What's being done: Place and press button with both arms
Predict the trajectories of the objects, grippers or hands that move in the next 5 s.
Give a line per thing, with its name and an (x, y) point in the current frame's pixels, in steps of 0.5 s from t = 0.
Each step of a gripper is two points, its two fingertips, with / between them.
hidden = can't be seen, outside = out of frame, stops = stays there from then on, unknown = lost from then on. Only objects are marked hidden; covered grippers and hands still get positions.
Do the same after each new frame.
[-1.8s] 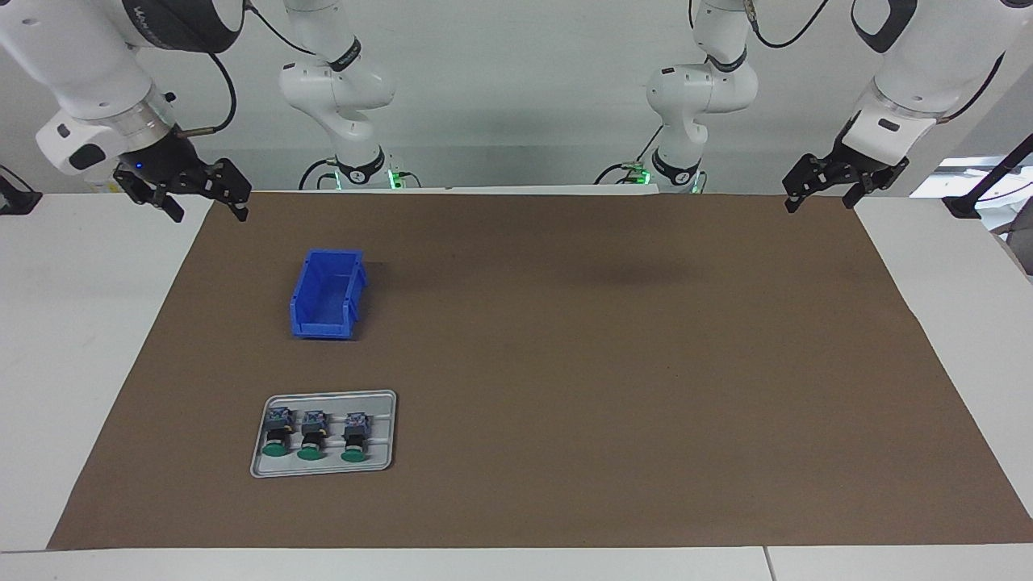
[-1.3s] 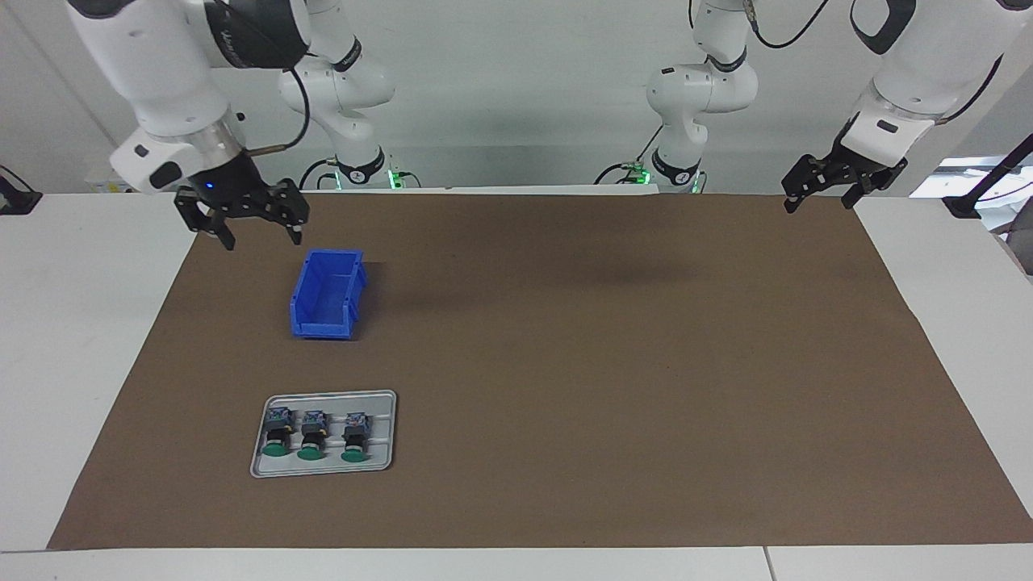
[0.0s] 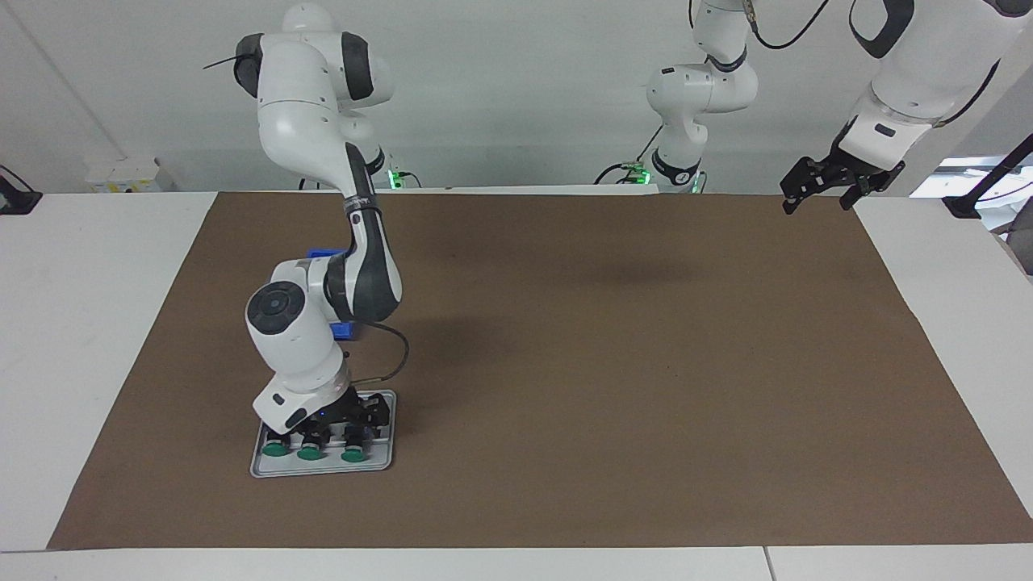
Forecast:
green-capped push button: (355, 436) (357, 425) (377, 398) (462, 312) (494, 311) (524, 320) (529, 322) (529, 326) stops
robot's right gripper: (328, 438)/(375, 434) (343, 437)/(368, 434) (352, 394)/(375, 392) (453, 303)/(474, 311) (488, 300)/(499, 317) (525, 313)/(530, 330) (531, 314)/(533, 333) (527, 306)/(529, 345) (409, 282)/(424, 323) (276, 240)/(309, 267) (195, 203)/(251, 213)

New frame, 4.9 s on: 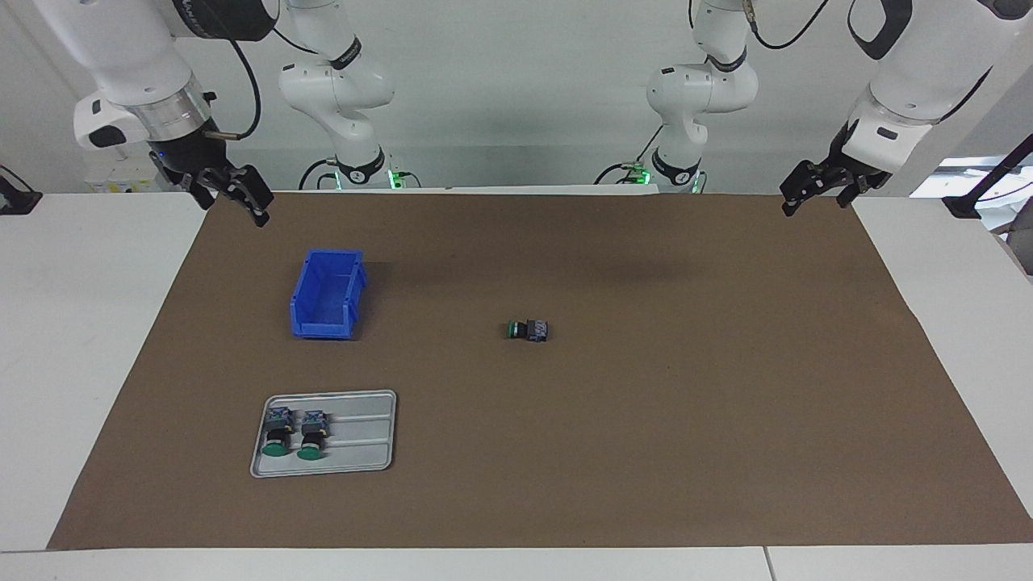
robot's left gripper: (791, 211)/(841, 202) (781, 214)/(830, 204) (739, 227)/(784, 212) (680, 256)/(714, 228) (614, 289)/(635, 254) (556, 311)/(564, 273) (528, 335)/(533, 297) (523, 345)/(527, 308) (521, 346)/(524, 314) (520, 342)/(522, 324) (520, 341)/(521, 328)

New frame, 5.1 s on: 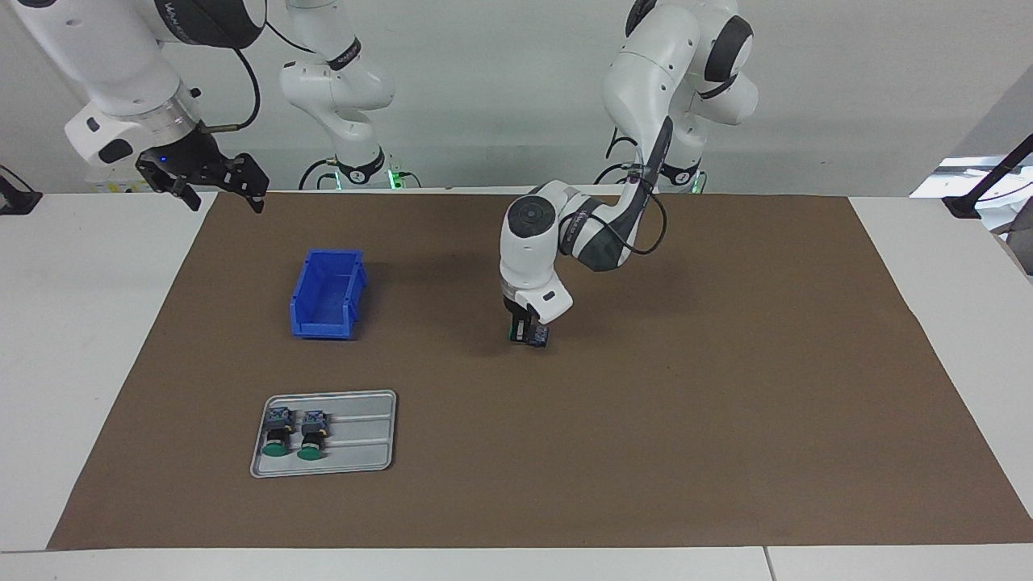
green-capped push button: (529, 334) (537, 331) (567, 326) (599, 319) (597, 320) (590, 319) (593, 325) (599, 332) (588, 330) stops
robot's left gripper: (520, 341)/(521, 328) (523, 341)/(524, 328) (567, 330)/(567, 316) (595, 324)/(595, 310) (596, 327)/(594, 314) (590, 324)/(584, 311) (592, 331)/(586, 318) (599, 337)/(593, 324) (591, 335)/(585, 322) stops

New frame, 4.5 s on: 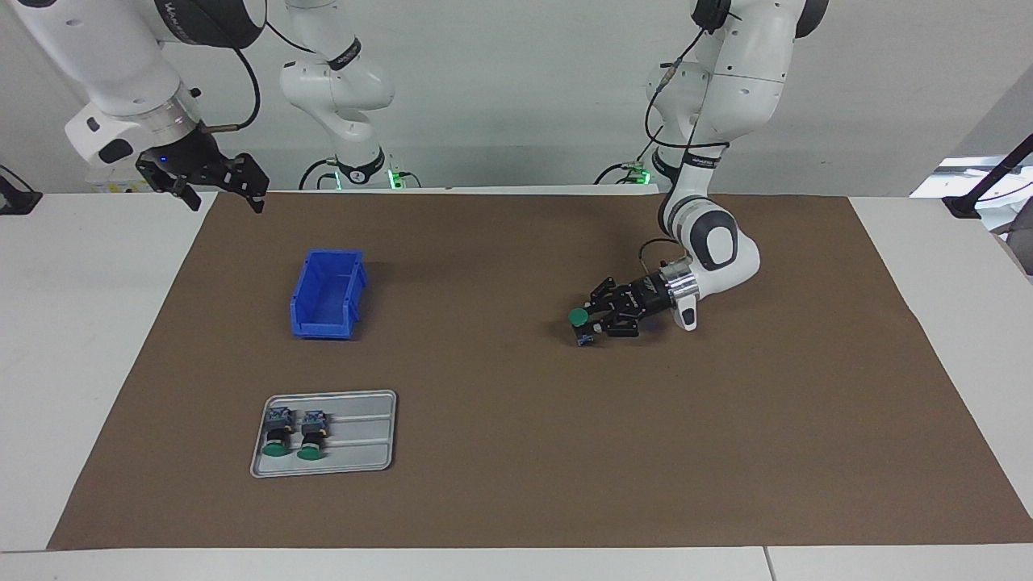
robot's left gripper: (582, 331)/(577, 320) (589, 333)/(584, 321) (589, 333)/(583, 321) (589, 333)/(583, 322) (596, 340)/(586, 321) (608, 347)/(590, 314) (613, 346)/(593, 313) (617, 333)/(596, 303) (623, 321)/(612, 294) (628, 307)/(634, 284) (645, 303)/(669, 285)

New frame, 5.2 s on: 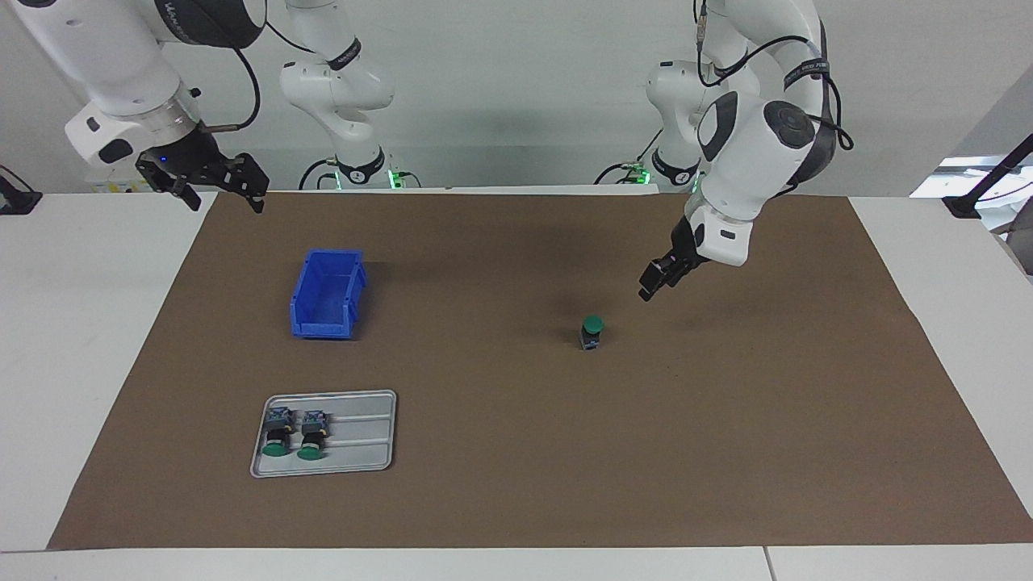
robot's left gripper: (646, 297)/(669, 284) (620, 306)/(628, 303) (599, 317)/(599, 317) (592, 317)/(592, 316) (592, 321)/(593, 321) (593, 322)/(593, 321) (592, 323)/(593, 323) (606, 321)/(611, 319) (645, 312)/(681, 301) (730, 287)/(773, 278) (777, 249)/(824, 242)

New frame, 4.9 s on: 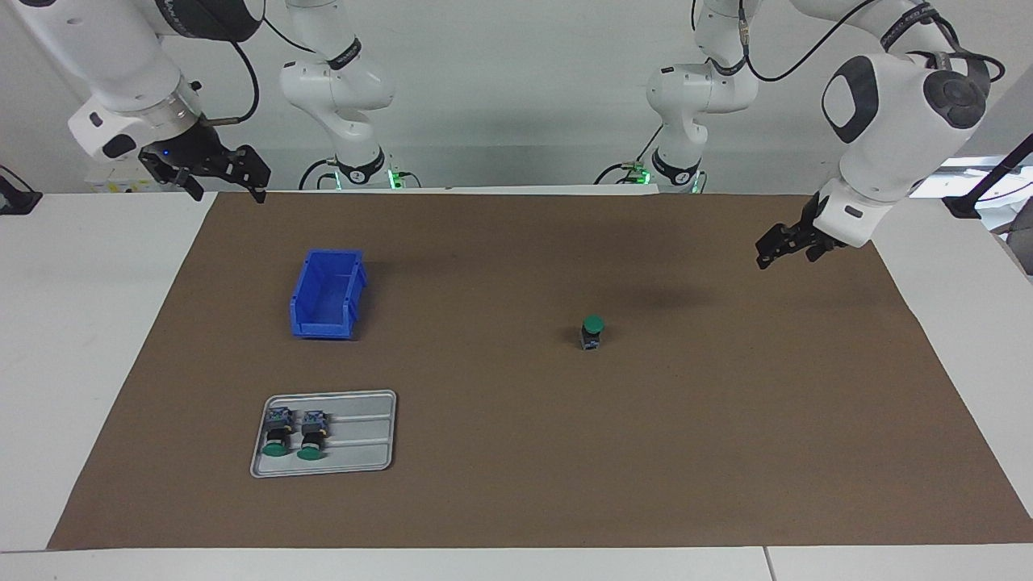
green-capped push button: (591, 332) (591, 332) (591, 332) (591, 332) (591, 332) (584, 331) (476, 319) (357, 284) (318, 280) (320, 294) (326, 301)
robot's left gripper: (766, 262)/(812, 255) (791, 220)/(840, 213) (793, 215)/(844, 208) (796, 212)/(846, 204) (807, 208)/(857, 199) (808, 208)/(858, 199) (815, 211)/(864, 202) (813, 212)/(863, 203) stops
robot's right gripper: (202, 195)/(259, 198) (303, 208)/(360, 201) (497, 242)/(551, 239) (568, 312)/(614, 310) (570, 336)/(614, 332) (583, 338)/(599, 336) (505, 330)/(523, 330) (342, 283)/(360, 283) (304, 282)/(322, 281) (318, 297)/(334, 296) (322, 305)/(338, 304)

